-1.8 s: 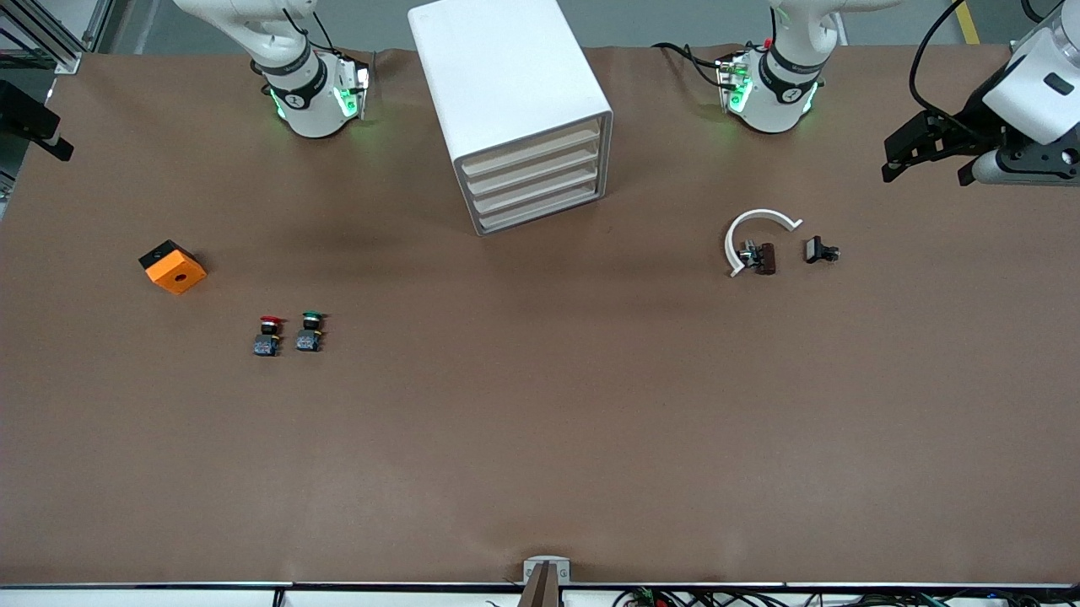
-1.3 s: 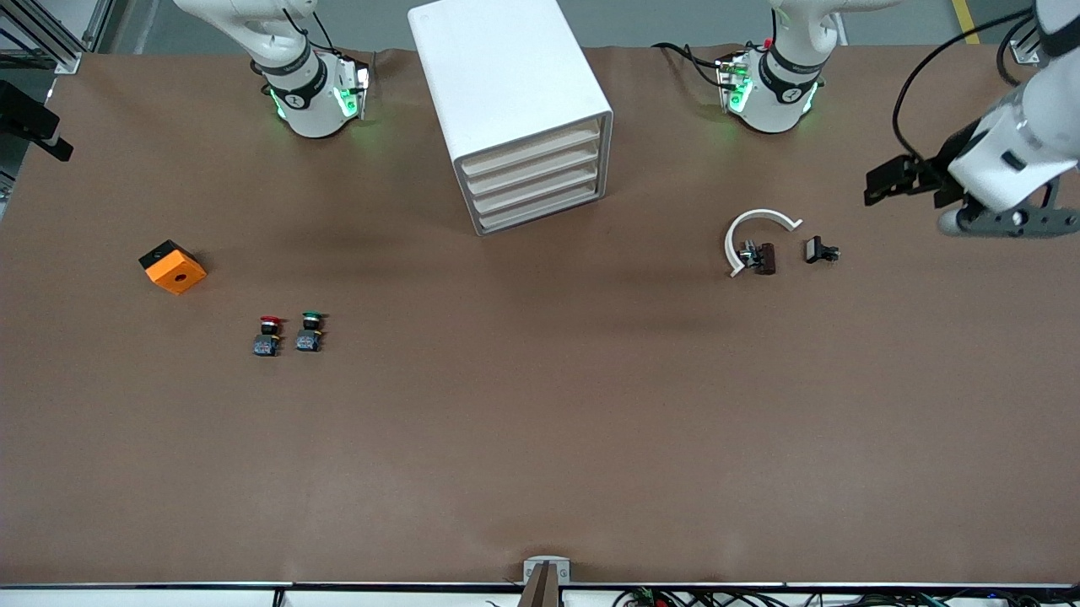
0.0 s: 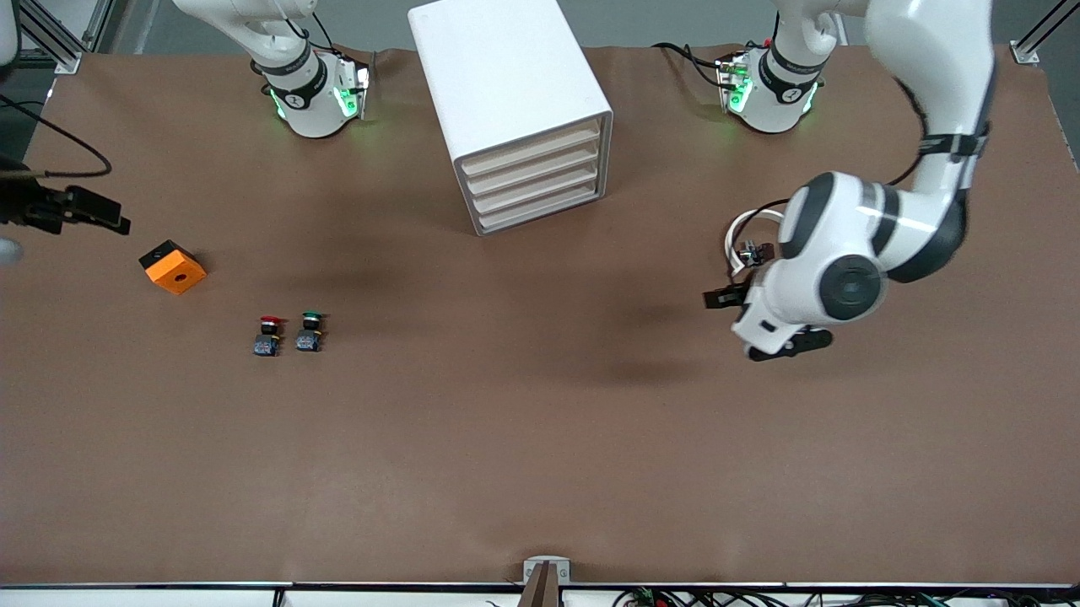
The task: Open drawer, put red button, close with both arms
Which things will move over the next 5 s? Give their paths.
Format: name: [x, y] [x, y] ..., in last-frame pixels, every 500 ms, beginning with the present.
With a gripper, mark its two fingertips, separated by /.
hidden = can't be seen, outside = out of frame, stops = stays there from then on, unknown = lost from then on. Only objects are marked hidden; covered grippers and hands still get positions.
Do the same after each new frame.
red push button: [268, 336] [268, 336] [268, 336] [268, 336] [268, 336] [268, 336] [268, 336] [284, 319] [304, 299] [407, 264] [500, 210]
white cabinet drawer: [523, 133] [523, 133] [523, 133] [523, 133] [523, 133] [523, 133] [523, 133] [526, 141] [529, 152] [538, 178] [544, 195]
robot's left gripper: [714, 297]/[762, 286] [638, 291]/[674, 259] [601, 268]/[620, 226] [573, 250]/[582, 208] [568, 206]/[575, 169] [559, 185]/[565, 156] [551, 163]/[553, 149] [551, 157]/[551, 154] [562, 179]/[562, 175] [573, 213]/[573, 209] [575, 235]/[575, 230]
robot's right gripper: [62, 228]/[125, 229] [99, 278]/[159, 279] [165, 323]/[216, 327] [203, 337]/[249, 340] [225, 351]/[269, 354] [232, 350]/[275, 353] [246, 348]/[271, 350] [246, 343]/[265, 344] [275, 316]/[295, 322] [389, 273]/[407, 284] [485, 220]/[502, 232]

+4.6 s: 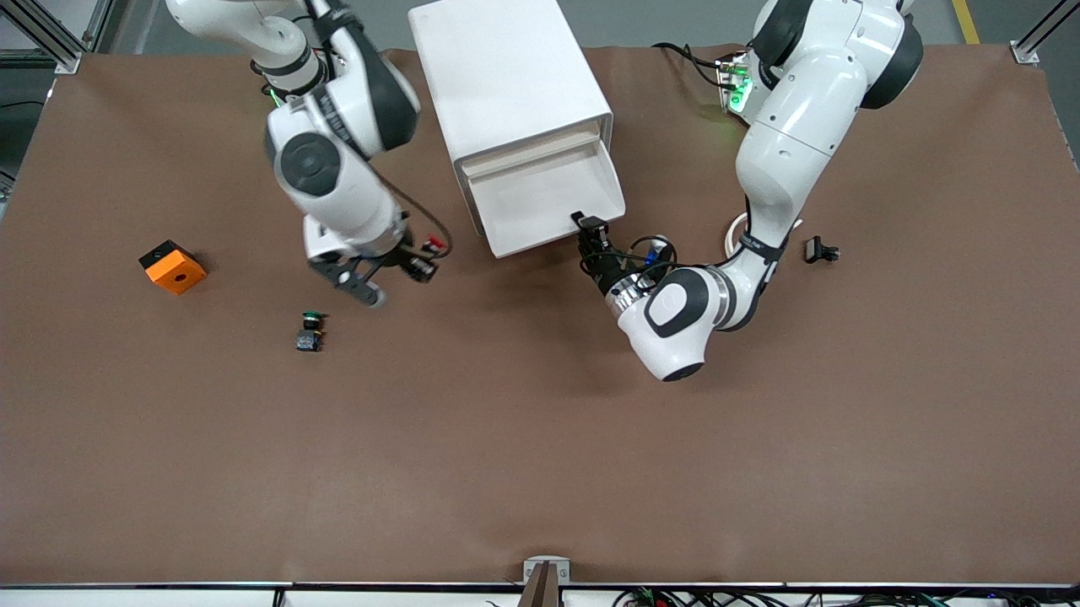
red push button: [425, 258] [513, 202] [524, 208] [535, 214] stops
robot's left gripper: [573, 217]/[573, 213] [574, 237]/[575, 232] [575, 244]/[575, 237] [577, 264]/[577, 236] [574, 268]/[576, 235] [568, 276]/[581, 235] [580, 285]/[608, 245] [587, 306]/[624, 276] [587, 325]/[629, 303] [570, 320]/[613, 301] [546, 293]/[590, 278]
robot's right gripper: [409, 265]/[426, 276] [494, 213]/[511, 225] [521, 208]/[537, 220] [519, 203]/[551, 227] [471, 220]/[515, 247] [304, 256]/[360, 272] [138, 274]/[200, 273] [49, 266]/[113, 263] [17, 254]/[88, 250] outside/[63, 202] [4, 196]/[78, 196]

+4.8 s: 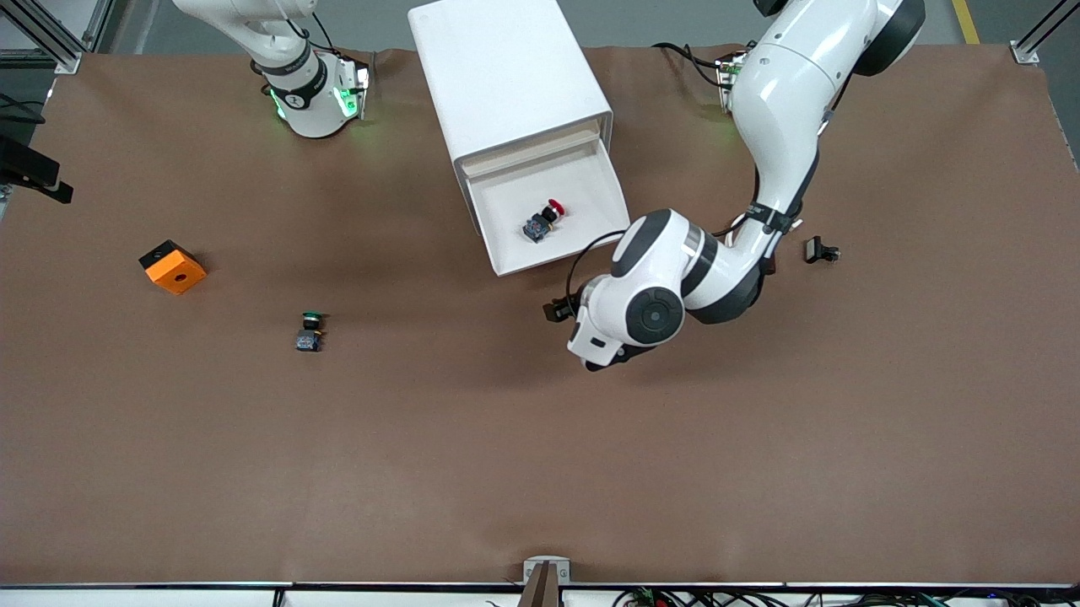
red push button: [542, 221] [539, 218] [535, 203] [528, 178] [525, 169] hidden hidden hidden hidden hidden hidden
white cabinet drawer: [547, 201] [545, 196] [539, 182] [532, 158] [526, 143] [523, 133] stops
robot's left gripper: [556, 305]/[600, 288] [540, 278]/[584, 265] [525, 254]/[569, 241] [512, 226]/[555, 210] [507, 207]/[548, 190] [503, 190]/[544, 173] [506, 194]/[547, 177] [534, 238]/[575, 218] [607, 273]/[655, 253] [665, 282]/[717, 269] [709, 277]/[765, 270]
robot's right gripper: outside/[67, 196] [13, 189]/[87, 189] [18, 180]/[90, 179] [14, 178]/[86, 178] stops

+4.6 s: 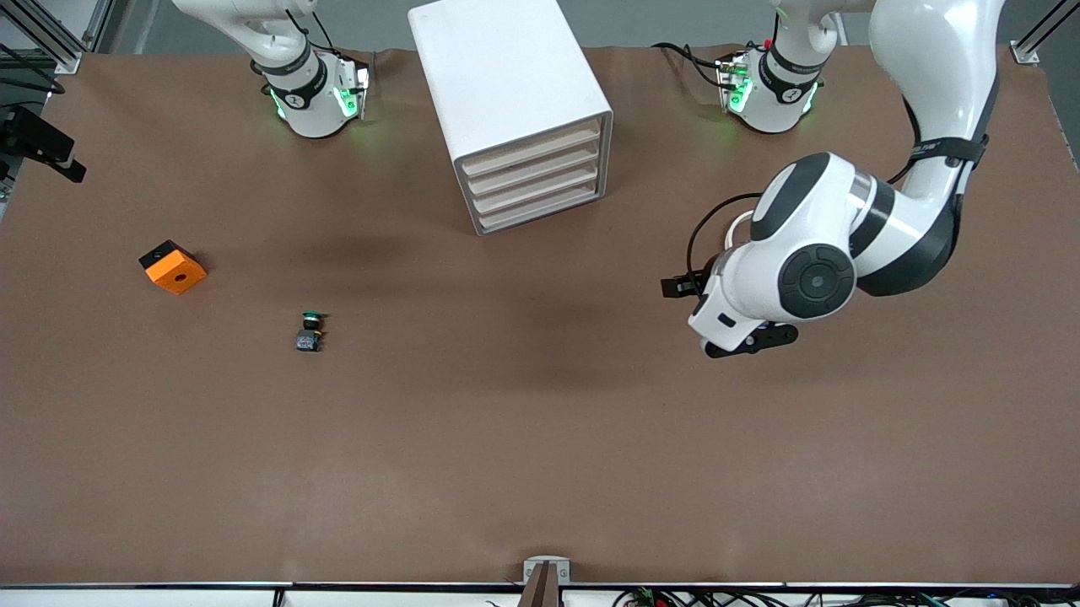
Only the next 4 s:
robot's left gripper: [673, 284]/[726, 273] [729, 270]/[787, 264] [784, 233]/[845, 232] [813, 205]/[875, 204] [850, 182]/[916, 181] [854, 177]/[922, 177] [867, 165]/[938, 165] stops

